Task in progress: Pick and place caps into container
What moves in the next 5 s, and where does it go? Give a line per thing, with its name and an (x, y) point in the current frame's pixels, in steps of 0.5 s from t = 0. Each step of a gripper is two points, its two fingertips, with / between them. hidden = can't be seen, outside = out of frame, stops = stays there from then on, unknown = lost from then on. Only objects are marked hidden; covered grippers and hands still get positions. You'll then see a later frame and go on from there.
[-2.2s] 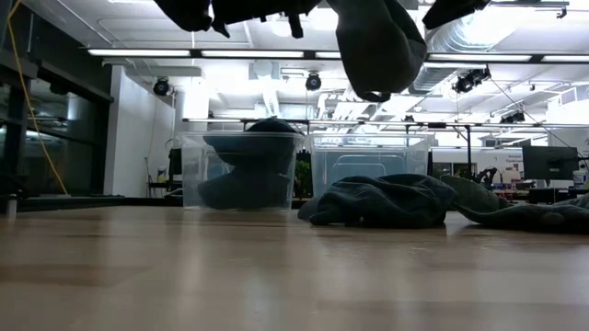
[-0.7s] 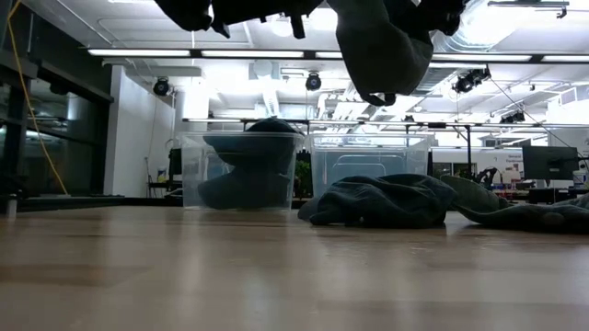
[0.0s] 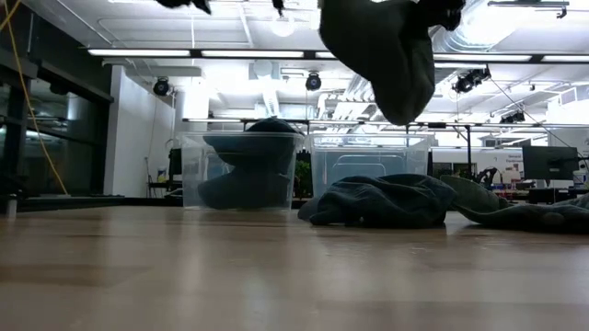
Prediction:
gray baseball cap: (380, 51) (394, 51) (371, 87) (362, 115) (366, 128) (368, 142) (368, 155) (368, 163) stops
robot's right gripper: (397, 33)/(397, 33) (385, 31)/(385, 31) (368, 68)/(368, 68) (369, 100)/(369, 100) (377, 107)/(377, 107) (382, 124)/(382, 124) (393, 130)/(393, 130) (385, 139)/(385, 139) (382, 139)/(383, 140) (387, 125)/(389, 128) (391, 71)/(393, 78)

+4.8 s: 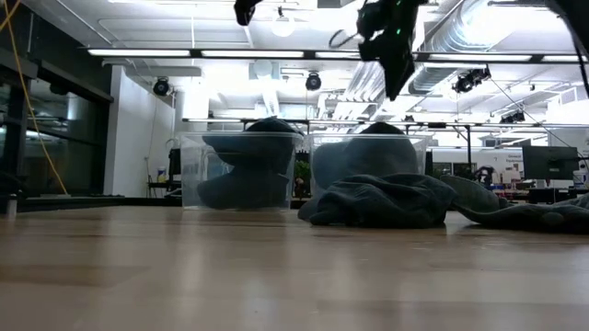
olive gray baseball cap: (511, 206) (511, 206) (511, 206) (511, 206) (511, 206) (511, 206) (517, 209) (504, 182) (477, 136) (451, 89) (413, 56)
crumpled dark blue cap: (380, 201) (380, 201) (380, 201) (380, 201) (380, 201) (380, 201) (380, 201) (375, 201) (365, 200) (356, 199) (354, 199)
robot's left gripper: outside (286, 5)/outside (284, 3)/outside (286, 25)/outside (291, 30)/outside (294, 34)/outside (293, 34)/outside (293, 34)/outside (294, 33)/outside (289, 41)/(294, 4) (291, 53)/(298, 17)
robot's right gripper: (391, 97)/(393, 101) (405, 45)/(403, 56) (460, 91)/(449, 101) (475, 153)/(456, 155) (465, 174)/(446, 172) (481, 205)/(460, 203) (484, 207)/(475, 207) (484, 203)/(483, 203) (451, 134)/(451, 134) (430, 52)/(430, 52) (391, 6)/(391, 5)

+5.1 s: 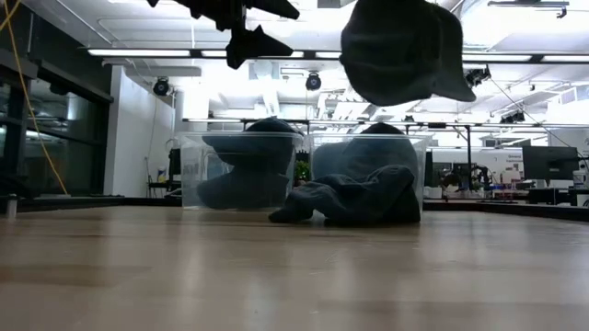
olive gray baseball cap: (405, 51) (417, 52) (422, 13) (431, 1) hidden hidden hidden hidden hidden hidden (382, 0)
robot's left gripper: (291, 54)/(298, 19) (291, 54)/(299, 20) (297, 46)/(304, 10) outside (325, 19)/outside outside outside outside outside outside outside
robot's right gripper: (396, 3)/(396, 3) (424, 8)/(424, 7) outside outside outside outside outside outside outside outside outside

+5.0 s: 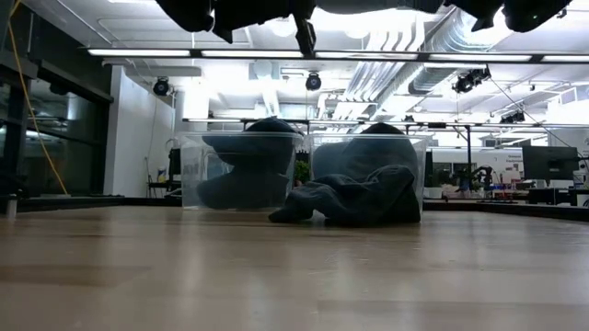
olive gray baseball cap: (382, 0) (384, 1) (386, 2) (384, 16) (380, 33) (379, 39) (372, 44) (367, 44) (367, 46) (367, 48) (368, 54)
robot's left gripper: outside outside outside (345, 8)/(345, 8) (342, 21)/(342, 20) (341, 24)/(341, 24) (341, 27)/(341, 26) (341, 31)/(341, 30) (341, 30)/(341, 30) (340, 32)/(340, 31) (340, 36)/(341, 27)
robot's right gripper: outside outside (406, 4)/(406, 14) (420, 16)/(422, 23) outside/(439, 2) (439, 5)/(430, 12) (412, 46)/(405, 47) (395, 54)/(392, 46) (392, 71)/(391, 59) (396, 55)/(396, 55) (400, 64)/(400, 64)

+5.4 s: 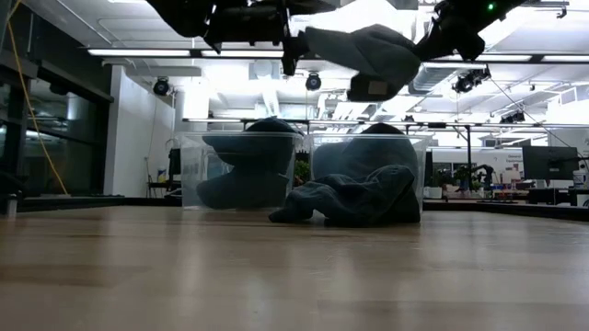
olive gray baseball cap: (368, 58) (371, 48) (421, 75) (399, 72) (371, 89) (357, 111) (361, 133) (364, 145) (364, 150) stops
robot's left gripper: (336, 38)/(336, 13) (315, 21)/outside (294, 12)/outside (294, 37)/(294, 14) (294, 46)/(296, 26) (294, 48)/(297, 29) (295, 50)/(298, 31) (293, 54)/(297, 35) stops
robot's right gripper: (403, 62)/(403, 62) (405, 45)/(405, 45) (400, 46)/(400, 46) (388, 46)/(388, 46) (363, 65)/(363, 65) (352, 82)/(352, 82) (369, 109)/(369, 109) (385, 123)/(385, 123) (385, 150)/(385, 150) (389, 156)/(390, 156) (390, 124)/(393, 124)

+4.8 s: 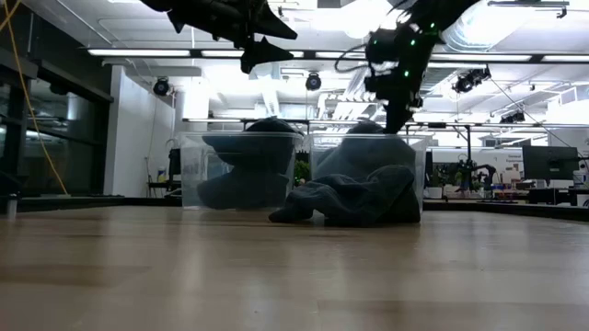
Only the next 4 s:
robot's left gripper: (292, 58)/(296, 38) (290, 62)/(294, 42) (262, 101)/(264, 85) (251, 141)/(250, 126) (271, 142)/(274, 128) (278, 174)/(285, 159) (285, 169)/(293, 152) (294, 155)/(302, 134) (293, 156)/(302, 133)
robot's right gripper: (388, 139)/(389, 139) (390, 90)/(395, 94) (400, 56)/(398, 69) (374, 101)/(382, 117) (362, 130)/(363, 135) (418, 156)/(400, 135) (431, 185)/(413, 159) (417, 186)/(402, 159) (398, 185)/(382, 161)

